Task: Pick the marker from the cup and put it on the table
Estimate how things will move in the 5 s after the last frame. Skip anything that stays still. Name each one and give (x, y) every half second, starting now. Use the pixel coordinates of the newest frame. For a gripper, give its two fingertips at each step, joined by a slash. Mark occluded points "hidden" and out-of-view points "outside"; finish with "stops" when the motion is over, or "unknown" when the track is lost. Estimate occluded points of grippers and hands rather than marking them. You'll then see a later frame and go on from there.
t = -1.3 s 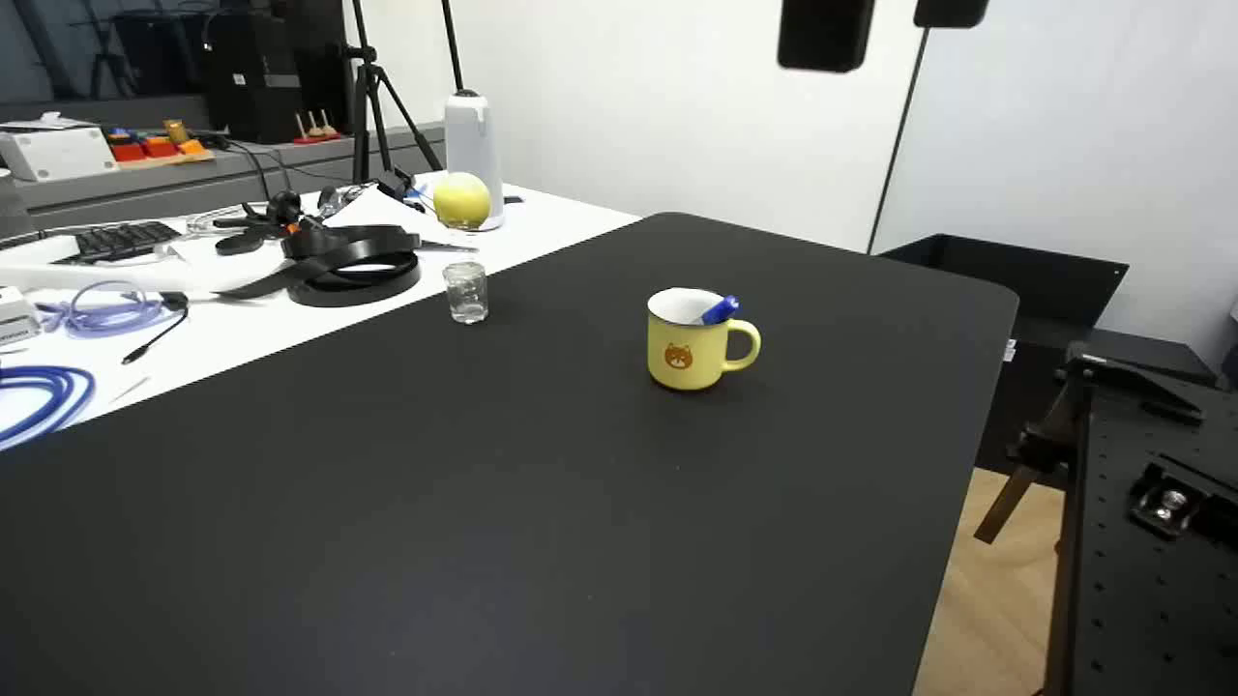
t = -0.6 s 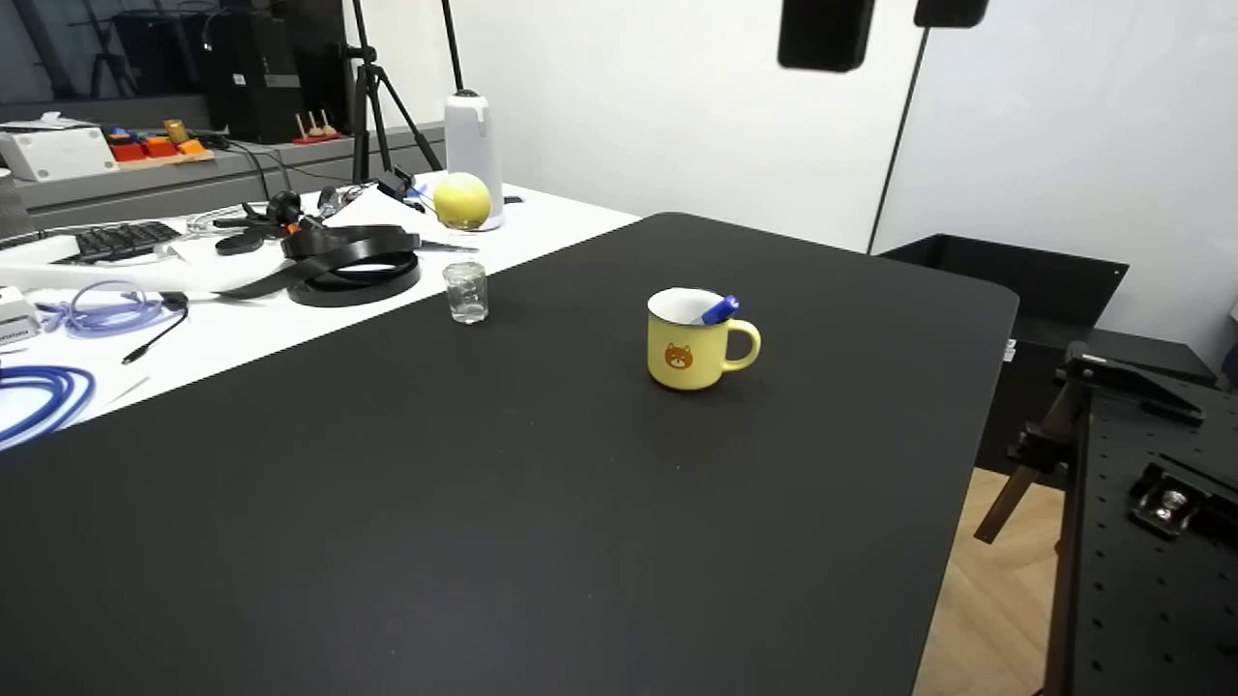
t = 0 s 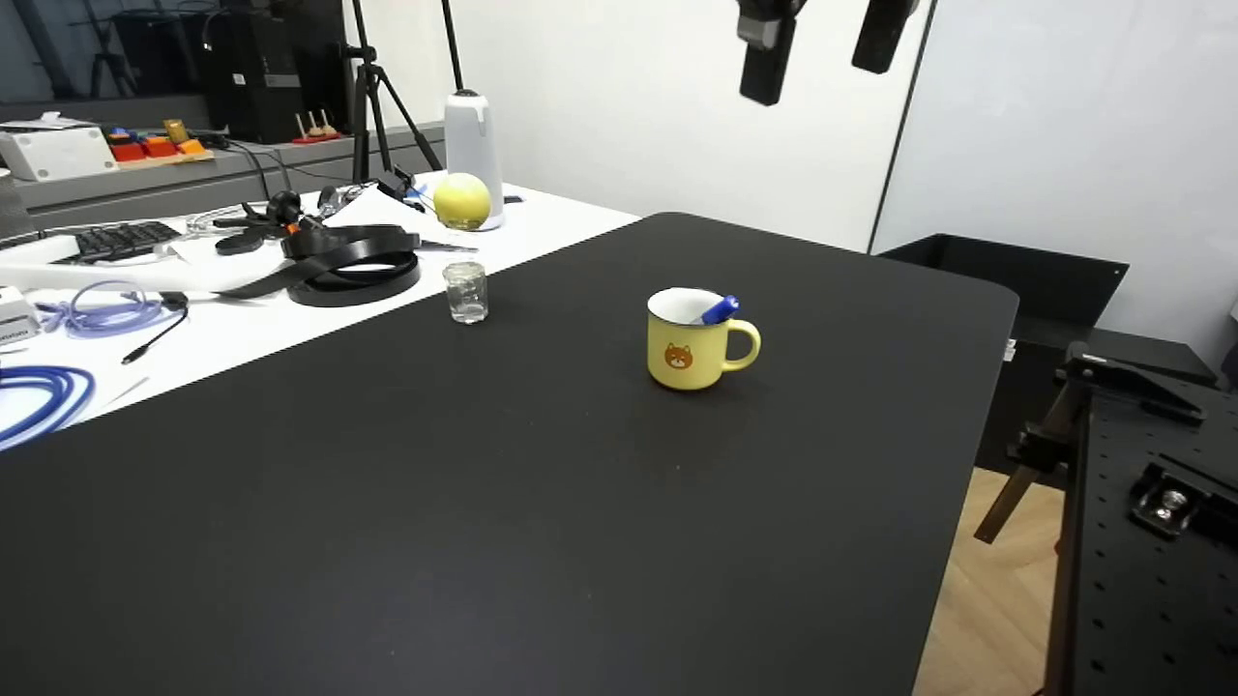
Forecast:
blue-capped marker: (698, 336) (698, 336) (698, 336) (698, 336) (698, 336) (698, 336) (698, 336) (698, 336) (696, 323) (695, 258) (660, 269)
gripper: (861, 62)/(760, 90) (840, 137)/(747, 154) (840, 164)/(768, 185) (791, 213)/(757, 242) (732, 250)/(700, 283) (731, 274)/(699, 308) (742, 292)/(717, 321) (746, 308)/(737, 318) (745, 297)/(738, 305) (740, 228)/(733, 235) (706, 201)/(699, 208)

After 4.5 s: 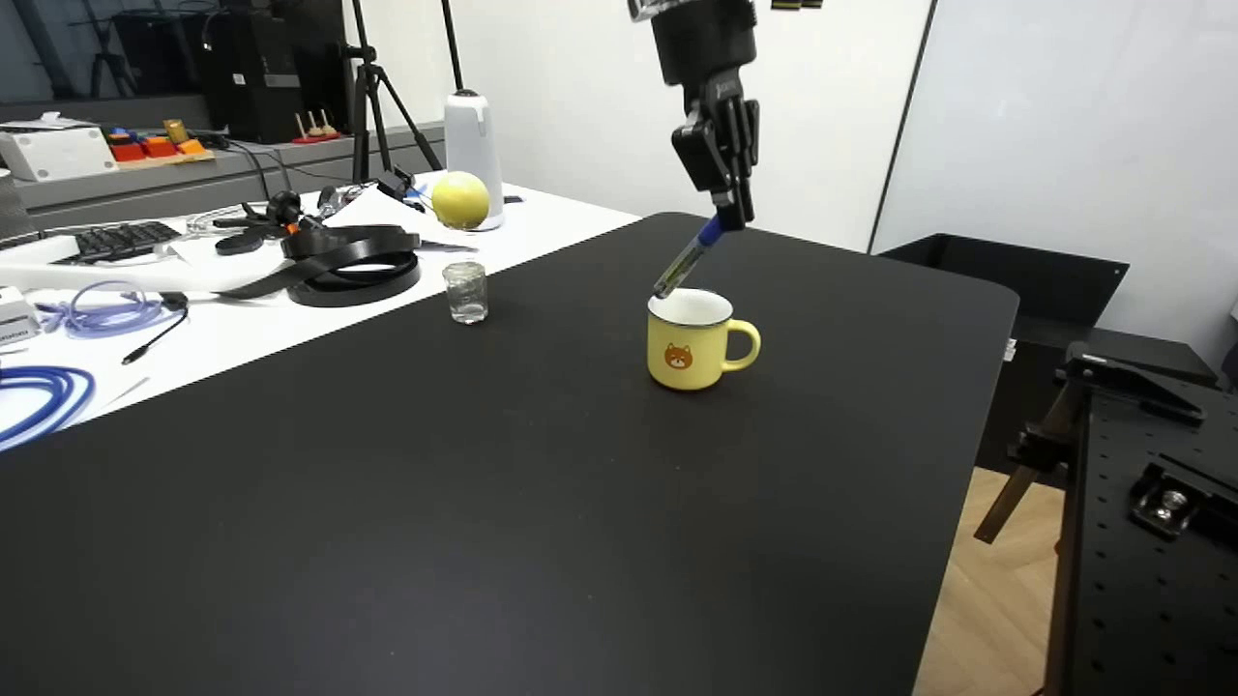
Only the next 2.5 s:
blue-capped marker: (694, 253) (657, 270) (620, 288) (623, 325) (631, 366) (640, 407)
gripper: (740, 223)/(733, 230) (703, 204)/(696, 211) (672, 255)/(666, 263) (653, 304)/(647, 314) (654, 333)/(646, 347) (696, 330)/(670, 373)

